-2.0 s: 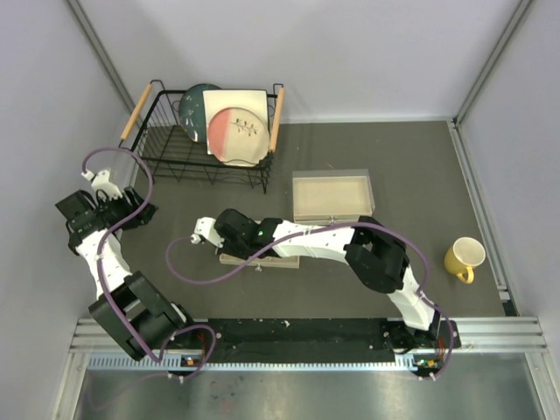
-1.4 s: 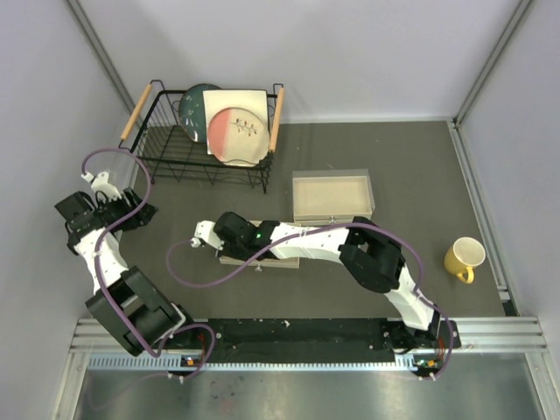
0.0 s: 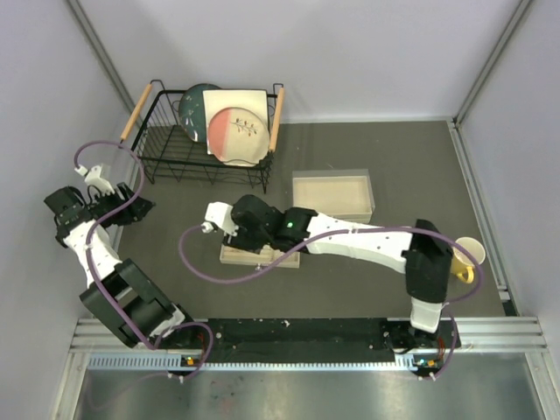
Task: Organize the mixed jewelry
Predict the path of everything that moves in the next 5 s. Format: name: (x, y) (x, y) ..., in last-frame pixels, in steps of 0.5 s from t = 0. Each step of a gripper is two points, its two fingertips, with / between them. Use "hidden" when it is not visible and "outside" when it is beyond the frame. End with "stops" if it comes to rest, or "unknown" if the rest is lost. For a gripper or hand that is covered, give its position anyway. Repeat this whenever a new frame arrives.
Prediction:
beige jewelry drawer tray: (260, 244) (260, 244) (260, 244) (260, 244) (273, 247) (303, 250) (339, 245) (341, 242) (337, 243) (335, 238) (334, 235)
robot's left gripper: (143, 205)/(154, 203) (147, 206)/(158, 204) (149, 209)/(160, 207) (150, 210)/(161, 208) (183, 195)/(193, 197) (232, 158)/(242, 161) (275, 144)/(285, 150) (290, 139)/(300, 148) (307, 141)/(317, 151) (315, 149)/(325, 158) (326, 154)/(335, 162)
robot's right gripper: (244, 241)/(249, 224) (280, 267)/(282, 252) (277, 269)/(278, 255) (274, 264)/(274, 262) (285, 266)/(285, 265) (321, 272)/(321, 271) (354, 269)/(354, 268) (357, 266)/(357, 265) (353, 263)/(353, 262) (350, 260)/(350, 259) (350, 257)/(350, 256)

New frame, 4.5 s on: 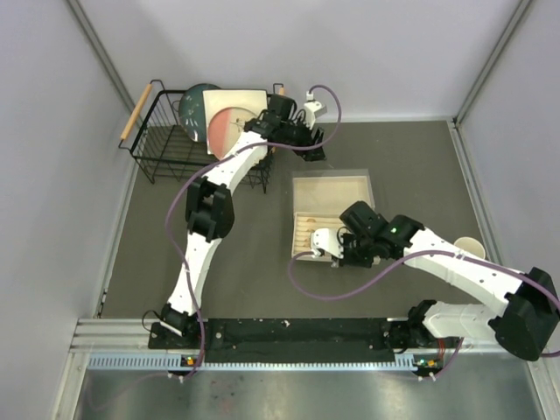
beige jewelry drawer tray: (334, 238) (334, 235) (334, 233) (333, 228) (333, 228) (333, 230) (333, 231) (332, 231) (329, 230) stops
robot's left gripper: (316, 149)/(326, 158) (326, 154)/(335, 163) (330, 158)/(338, 167) (335, 164)/(342, 172) stops
robot's right gripper: (350, 260)/(350, 258) (350, 256)/(350, 255) (349, 254)/(349, 253) (346, 249)/(346, 248) (347, 248)/(347, 247) (347, 248)/(347, 247) (347, 252)/(347, 251) (346, 251)/(346, 250) stops

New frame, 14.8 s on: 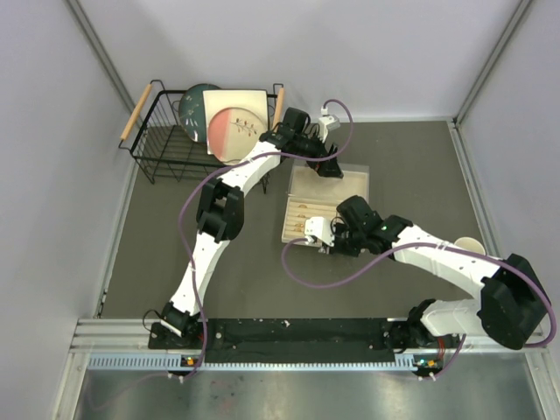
beige jewelry drawer tray: (325, 222) (325, 220) (326, 218) (326, 215) (326, 215) (326, 217) (327, 218) (327, 219) (327, 218) (326, 215) (327, 208)
robot's right gripper: (337, 246)/(337, 245) (338, 242)/(338, 241) (338, 240)/(338, 239) (337, 237)/(338, 236) (338, 237)/(338, 236) (338, 238)/(338, 237) (338, 241)/(338, 240) (338, 240)/(338, 239) (338, 240)/(338, 239) (338, 237)/(338, 236) (337, 229)/(337, 227)

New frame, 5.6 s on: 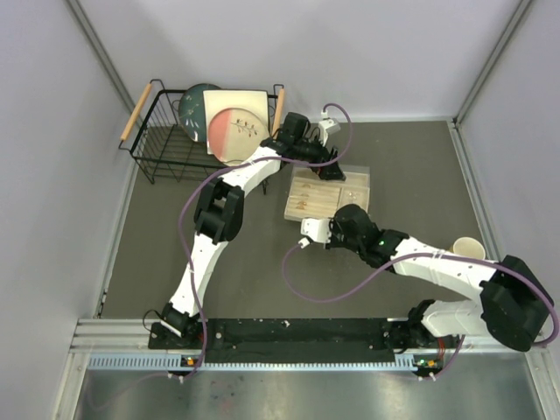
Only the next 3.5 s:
beige jewelry drawer tray: (327, 201) (329, 194) (330, 192) stops
robot's left gripper: (335, 166)/(344, 178) (335, 168)/(344, 179) (335, 169)/(344, 181) (335, 170)/(344, 181) (335, 170)/(344, 181) (334, 169)/(344, 181) (299, 125)/(317, 136) (248, 114)/(273, 125)
robot's right gripper: (339, 223)/(339, 221) (339, 194)/(341, 188) (344, 207)/(348, 197) (344, 230)/(349, 217) (344, 226)/(349, 215) (344, 221)/(350, 208) (362, 210)/(383, 189) (380, 187)/(414, 169)

